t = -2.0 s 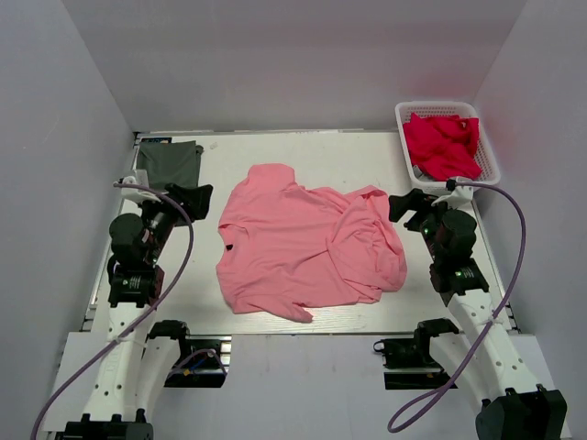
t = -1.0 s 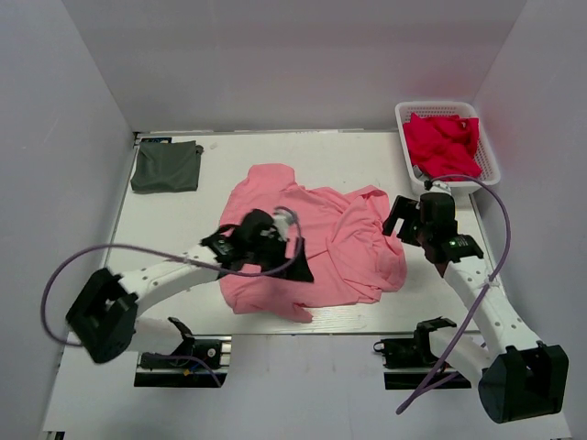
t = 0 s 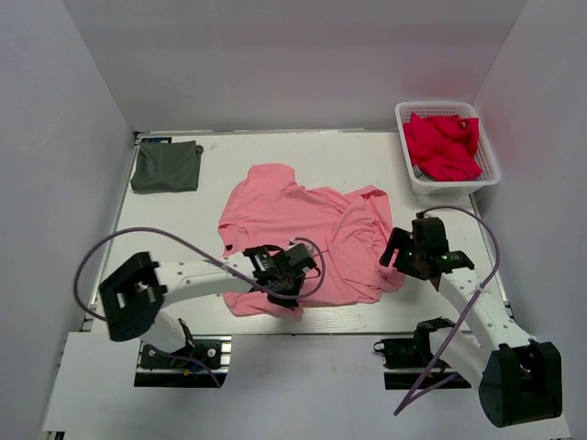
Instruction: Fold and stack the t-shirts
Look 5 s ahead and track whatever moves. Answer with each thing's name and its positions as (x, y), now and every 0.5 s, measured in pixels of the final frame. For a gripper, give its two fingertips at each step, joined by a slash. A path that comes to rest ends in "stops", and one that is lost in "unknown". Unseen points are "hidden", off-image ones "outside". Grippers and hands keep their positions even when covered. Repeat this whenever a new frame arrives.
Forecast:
pink t-shirt: (308, 246) (306, 248) (311, 255) (322, 261) (322, 261) (322, 261) (321, 261) (321, 259) (316, 253) stops
robot's left gripper: (293, 307)/(293, 307) (279, 302)/(279, 302) (270, 326)/(270, 326) (258, 301)/(290, 309) (244, 198)/(275, 190) (234, 189)/(258, 181) (258, 183)/(258, 183) (252, 180)/(252, 180) (241, 176)/(241, 176) stops
robot's right gripper: (381, 260)/(405, 269) (396, 277)/(396, 277) (421, 266)/(421, 266) (411, 248)/(438, 263) (368, 213)/(395, 219) (357, 202)/(379, 206) (369, 200)/(369, 200) (385, 191)/(385, 191) (380, 174)/(385, 173) (368, 229)/(380, 230) (375, 242)/(375, 242)

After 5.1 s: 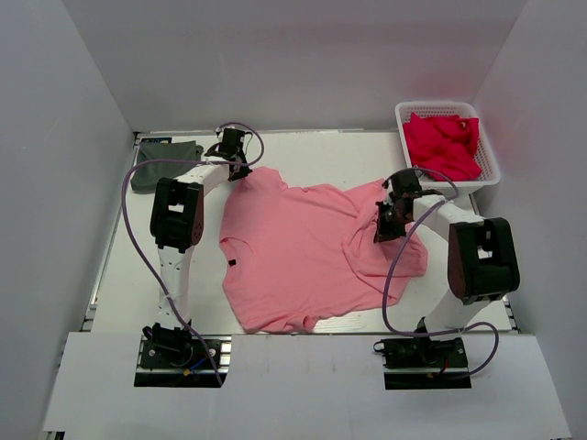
pink t-shirt: (316, 252) (329, 246) (320, 241) (320, 241) (320, 241) (318, 236) (306, 203) (294, 175) (299, 215) (302, 258) (308, 265)
robot's left gripper: (241, 175)/(241, 175) (241, 175)/(241, 175) (242, 175)/(242, 175) (241, 175)/(241, 175) (241, 176)/(241, 176) (238, 174)/(238, 174) (209, 125)/(209, 125) (160, 109)/(160, 109) (111, 125)/(111, 125) (147, 123)/(147, 123) (222, 149)/(222, 149)
robot's right gripper: (376, 240)/(376, 240) (405, 233)/(405, 233) (390, 204)/(405, 209) (366, 153)/(381, 156) (371, 167)/(380, 168) (379, 164)/(379, 164) (416, 108)/(416, 108) (450, 114)/(450, 114) (494, 148)/(494, 148) (489, 152)/(489, 152) (414, 170)/(414, 170)

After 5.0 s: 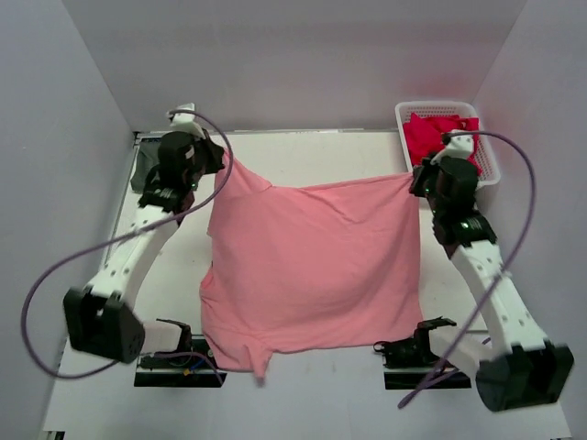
pink t-shirt: (309, 267) (301, 240) (301, 239) (300, 235) (299, 226) (297, 212) stops
robot's left gripper: (221, 148)/(221, 148) (223, 136)/(245, 131) (212, 146)/(239, 140) (219, 198)/(245, 192) (221, 176)/(245, 169) (214, 181)/(240, 172) (210, 287)/(236, 272) (222, 312)/(238, 301) (227, 300)/(229, 299) (224, 295)/(224, 295) (223, 298)/(223, 298)
robot's right gripper: (416, 169)/(416, 169) (385, 148)/(394, 149) (374, 159)/(402, 163) (368, 210)/(394, 216) (359, 183)/(384, 190) (361, 179)/(387, 184) (371, 225)/(396, 235) (373, 221)/(398, 233) (383, 239)/(409, 252) (393, 255)/(413, 267) (402, 257)/(406, 259)

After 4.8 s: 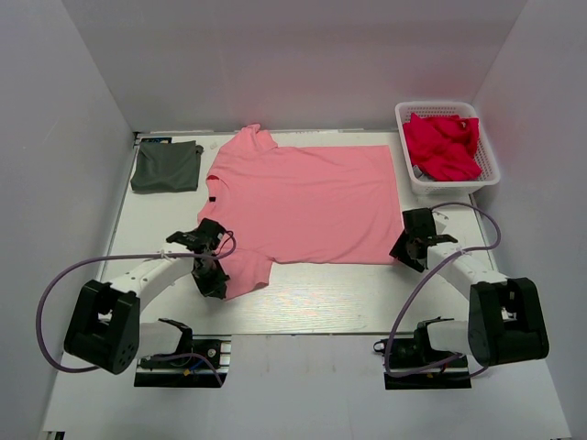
pink t-shirt: (296, 208) (296, 213) (297, 213) (299, 201) (300, 193) (302, 189) (301, 187) (301, 187) (300, 187) (296, 220) (293, 241)
robot's left gripper: (223, 296)/(223, 296) (221, 304)/(221, 304) (236, 268)/(236, 268) (239, 209)/(239, 209) (229, 184)/(229, 184) (226, 172)/(226, 172) (215, 163)/(238, 152) (214, 185)/(239, 172) (211, 218)/(234, 205) (204, 256)/(225, 237) (190, 260)/(211, 237)
robot's right gripper: (397, 255)/(411, 264) (405, 265)/(405, 265) (400, 260)/(400, 260) (398, 223)/(398, 223) (402, 202)/(402, 202) (408, 203)/(408, 203) (390, 184)/(408, 191) (370, 194)/(393, 201) (363, 210)/(385, 216) (368, 234)/(392, 242) (362, 240)/(389, 246)

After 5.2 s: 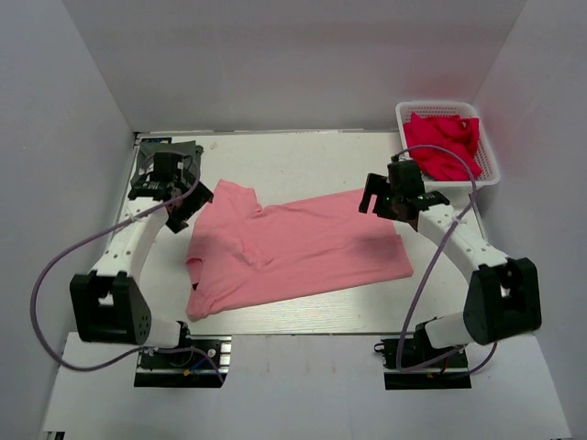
pink t-shirt: (292, 248) (292, 248) (292, 248) (292, 248) (292, 248) (292, 248) (292, 249) (293, 252) (297, 259) (296, 263) (294, 264)
robot's left gripper: (187, 224)/(209, 202) (200, 187)/(220, 175) (217, 186)/(229, 183) (214, 181)/(225, 178) (223, 179)/(223, 179) (222, 184)/(222, 184) (218, 179)/(218, 179) (208, 218)/(208, 218) (201, 243)/(201, 243) (197, 266)/(197, 266) (197, 293)/(216, 267)
robot's right gripper: (361, 207)/(388, 213) (362, 179)/(388, 185) (366, 179)/(392, 186) (365, 181)/(390, 187) (363, 180)/(383, 185) (373, 188)/(373, 188) (375, 187)/(375, 187) (384, 195)/(384, 195) (392, 197)/(392, 197) (397, 208)/(397, 208) (391, 218)/(419, 228)

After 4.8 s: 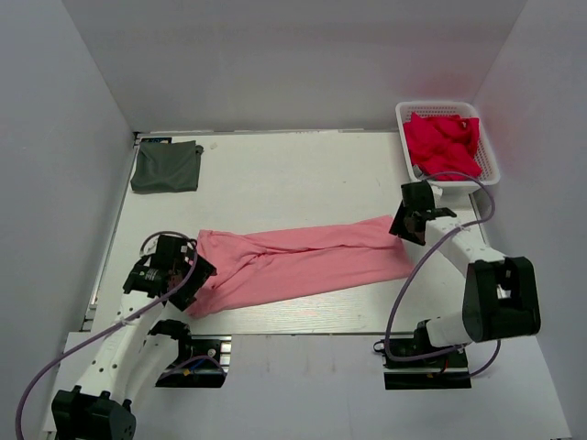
pink t-shirt: (294, 264) (294, 265) (294, 265) (294, 265) (295, 265) (296, 265) (298, 265) (298, 263) (304, 241) (301, 227) (296, 224)
robot's left gripper: (195, 297)/(214, 273) (207, 259)/(227, 236) (230, 248)/(254, 233) (240, 254)/(265, 242) (248, 288)/(275, 280) (250, 250)/(278, 243) (250, 275)/(278, 268) (239, 244)/(266, 232) (230, 236)/(253, 222) (293, 147)/(308, 135) (300, 145)/(315, 133)
robot's right gripper: (397, 232)/(413, 237) (365, 217)/(392, 223) (351, 237)/(376, 242) (351, 238)/(375, 243) (352, 237)/(377, 243) (353, 237)/(378, 242) (357, 237)/(383, 243) (359, 223)/(385, 228) (363, 236)/(389, 243) (306, 303)/(326, 293) (291, 317)/(308, 300)

